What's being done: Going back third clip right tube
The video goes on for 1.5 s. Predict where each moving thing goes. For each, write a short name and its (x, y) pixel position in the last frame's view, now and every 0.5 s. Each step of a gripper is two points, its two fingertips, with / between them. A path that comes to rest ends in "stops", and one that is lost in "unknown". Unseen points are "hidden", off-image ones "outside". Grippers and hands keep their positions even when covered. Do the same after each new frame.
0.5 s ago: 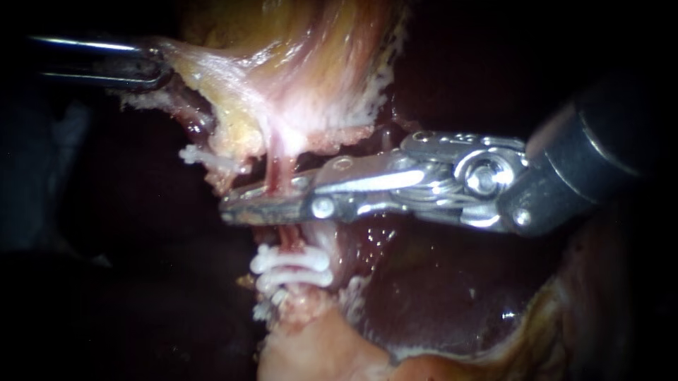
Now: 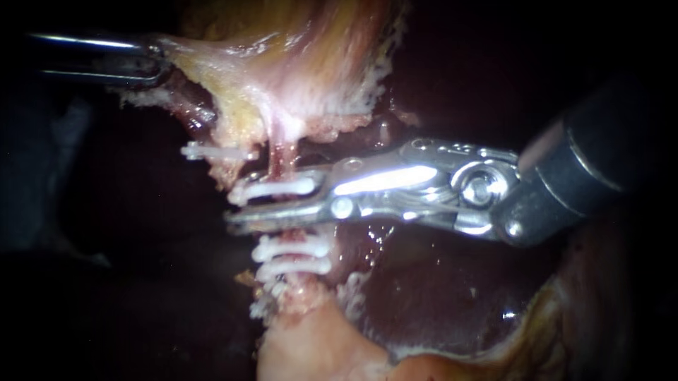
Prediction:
white surgical clip: (272, 190) (280, 174) stops
right gripper: (234, 186)/(227, 222) (254, 162)/(261, 211) (340, 173)/(342, 234) (408, 181)/(407, 252)

